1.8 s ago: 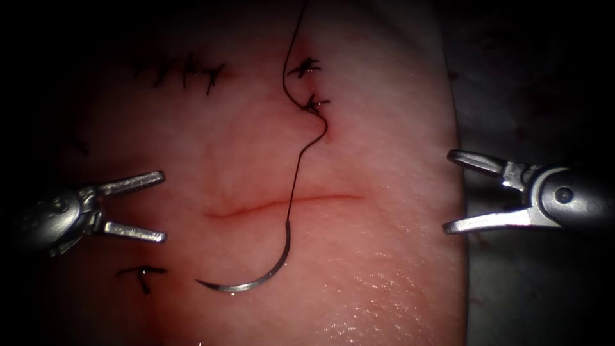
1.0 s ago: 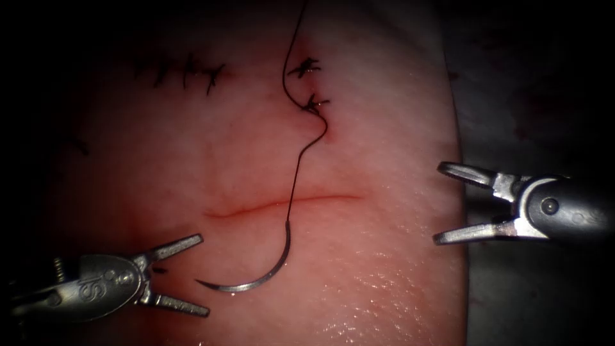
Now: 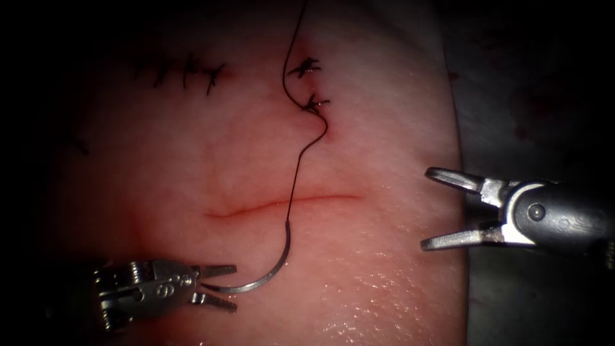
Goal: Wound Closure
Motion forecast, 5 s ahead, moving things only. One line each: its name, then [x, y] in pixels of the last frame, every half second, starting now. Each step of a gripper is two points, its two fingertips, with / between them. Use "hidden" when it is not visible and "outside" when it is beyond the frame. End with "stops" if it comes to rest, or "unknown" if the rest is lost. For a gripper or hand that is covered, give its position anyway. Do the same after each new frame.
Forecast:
curved suture needle: [258, 274] [256, 258] [282, 247] [306, 239] [307, 243] [301, 245] [295, 232] [293, 228] [296, 219] [286, 221] [284, 227]
black suture thread: [303, 112] [291, 104] [310, 87] [329, 73] [330, 78] [331, 89] [362, 92] [369, 96] [374, 99] [336, 89] [321, 86]
left gripper: [236, 269]/[236, 309] [227, 272]/[227, 284] [248, 263]/[249, 278] [266, 257]/[267, 275] [255, 242]/[268, 298] [248, 214]/[270, 318] [294, 200]/[292, 294] [313, 228]/[309, 264] [307, 235]/[304, 245] [306, 240]/[304, 247] [308, 246]/[308, 256]
right gripper: [426, 172]/[422, 245] [405, 194]/[389, 259] [366, 175]/[343, 227] [332, 161]/[303, 202] [315, 176]/[296, 206] [301, 192]/[297, 212] [302, 192]/[299, 217] [298, 195]/[295, 220] [288, 177]/[284, 248] [284, 156]/[262, 237] [274, 162]/[253, 217]

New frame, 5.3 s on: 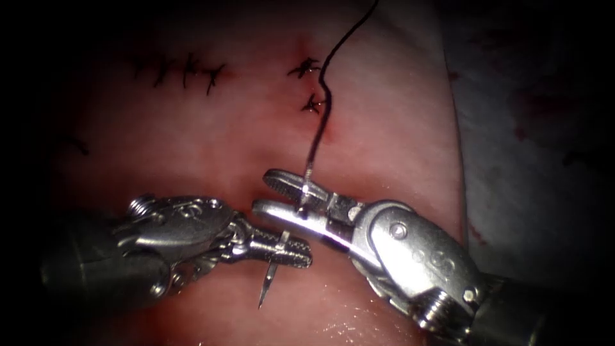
curved suture needle: [287, 231] [287, 229] [300, 201] [299, 204] [296, 217] [293, 226] [287, 225] [283, 225] [287, 232] [291, 245] [285, 207]
black suture thread: [326, 87] [315, 82] [314, 75] [312, 80] [314, 88] [317, 91] [319, 89] [314, 97] [318, 108] [314, 100] [305, 78]
left gripper: [310, 249]/[310, 262] [229, 212]/[238, 338] [232, 194]/[253, 314] [264, 183]/[289, 282] [294, 199]/[307, 248] [307, 222]/[306, 229] [300, 226]/[299, 234] [297, 229]/[296, 236] [297, 234]/[295, 241] [281, 217]/[293, 256] [223, 198]/[235, 307]
right gripper: [265, 176]/[253, 207] [275, 187]/[270, 211] [284, 159]/[282, 182] [278, 161]/[278, 185] [272, 171]/[273, 195] [268, 172]/[266, 200] [264, 166]/[257, 204] [260, 168]/[250, 225] [254, 177]/[246, 213] [265, 194]/[261, 217] [258, 157]/[254, 180]

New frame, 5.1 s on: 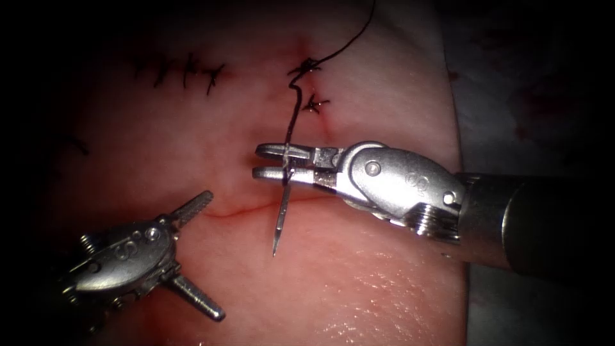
curved suture needle: [283, 200] [238, 172] [241, 157] [230, 158] [225, 159] [222, 164] [223, 181] [229, 200] [238, 209] stops
black suture thread: [304, 73] [260, 71] [215, 85] [202, 90] [194, 96] [191, 102] [193, 121] [198, 143] [200, 147] [197, 144] [195, 144]
left gripper: [211, 194]/[223, 317] [248, 250]/[249, 267] [258, 247]/[258, 255] [260, 242]/[261, 250] [257, 256]/[258, 264] [252, 262]/[253, 270] [228, 268]/[229, 277] [204, 272]/[205, 281] [210, 260]/[211, 269] [224, 244]/[225, 253] [227, 242]/[227, 250]
right gripper: [257, 150]/[253, 172] [200, 136]/[202, 157] [204, 128]/[207, 148] [194, 132]/[197, 151] [190, 138]/[193, 155] [187, 143]/[190, 160] [189, 161]/[193, 177] [201, 182]/[203, 197] [212, 190]/[213, 205] [217, 193]/[217, 209] [213, 195]/[213, 211]

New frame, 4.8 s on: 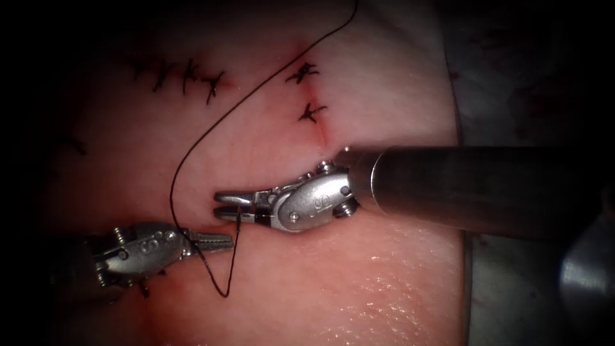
curved suture needle: [240, 214] [238, 211] [231, 215] [233, 213] [235, 211] [237, 208] [234, 205] [231, 197] [224, 182] [223, 186] [221, 196]
black suture thread: [196, 145] [193, 141] [192, 147] [193, 145] [193, 140] [198, 127] [199, 119] [206, 108] [209, 95] [199, 99] [201, 106]
left gripper: [232, 237]/[233, 246] [219, 248]/[219, 256] [220, 249]/[221, 257] [220, 251]/[221, 259] [226, 249]/[226, 257] [243, 246]/[244, 255] [247, 261]/[248, 270] [249, 263]/[250, 273] [244, 268]/[245, 278] [241, 272]/[241, 282] [235, 275]/[235, 285]
right gripper: [214, 196]/[214, 212] [211, 194]/[211, 210] [202, 201]/[202, 218] [206, 198]/[206, 216] [208, 195]/[208, 212] [209, 187]/[209, 204] [205, 182]/[204, 198] [201, 170]/[200, 186] [194, 151]/[191, 164] [193, 155]/[191, 170] [191, 166]/[187, 183]

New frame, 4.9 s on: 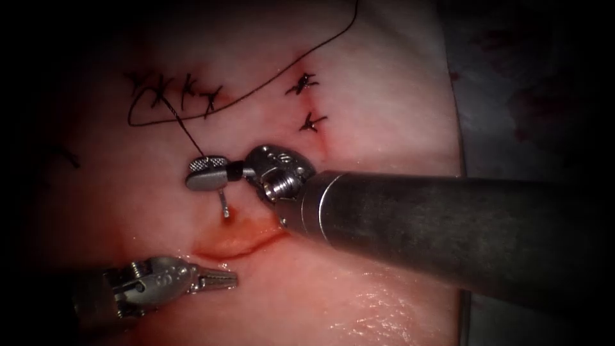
curved suture needle: [221, 195] [223, 201] [222, 206] [221, 206] [225, 201] [229, 195] [213, 190] [236, 195] [234, 192] stops
black suture thread: [202, 106] [198, 108] [195, 112] [205, 113] [234, 100] [257, 88] [249, 88] [248, 94] [246, 94] [244, 93] [225, 94]
left gripper: [236, 275]/[236, 285] [229, 273]/[230, 284] [223, 272]/[224, 283] [221, 274]/[221, 284] [219, 277]/[219, 286] [218, 279]/[218, 288] [220, 279]/[220, 288] [215, 285]/[216, 295] stops
right gripper: [190, 164]/[186, 183] [193, 170]/[189, 187] [193, 177]/[189, 193] [191, 186]/[187, 199] [194, 193]/[191, 202] [198, 197]/[196, 202] [183, 189]/[179, 197] [209, 178]/[206, 205] [206, 176]/[205, 197] [202, 174]/[205, 190] [206, 170]/[207, 181]

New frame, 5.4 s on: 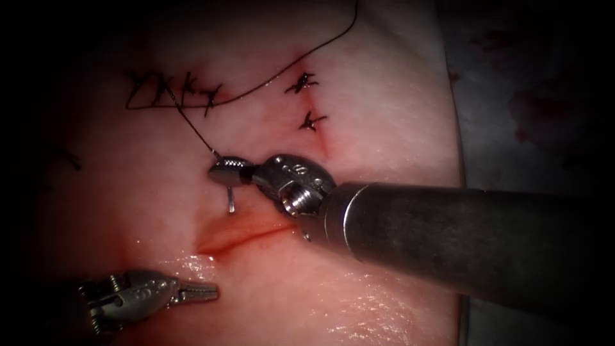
curved suture needle: [229, 191] [226, 181] [219, 199] [222, 241] [229, 232] [230, 219] [229, 213] [227, 210] [231, 218] [236, 227] [239, 235]
black suture thread: [208, 94] [199, 85] [197, 100] [199, 113] [236, 110] [244, 106] [241, 104] [239, 103] [245, 107] [250, 112] [255, 115]
left gripper: [217, 287]/[217, 297] [221, 287]/[222, 298] [221, 288]/[221, 299] [220, 287]/[220, 297] [215, 276]/[220, 295] [216, 270]/[221, 291] [216, 268]/[221, 290] [216, 271]/[220, 289] [225, 263]/[229, 291] [234, 255]/[237, 293] [241, 249]/[244, 295]
right gripper: [211, 165]/[209, 174] [209, 156]/[206, 162] [197, 179]/[194, 186] [197, 217]/[195, 224] [208, 216]/[201, 235] [216, 188]/[211, 212] [207, 171]/[204, 197] [205, 161]/[201, 178] [223, 167]/[219, 181] [240, 172]/[237, 183] [255, 177]/[251, 185]

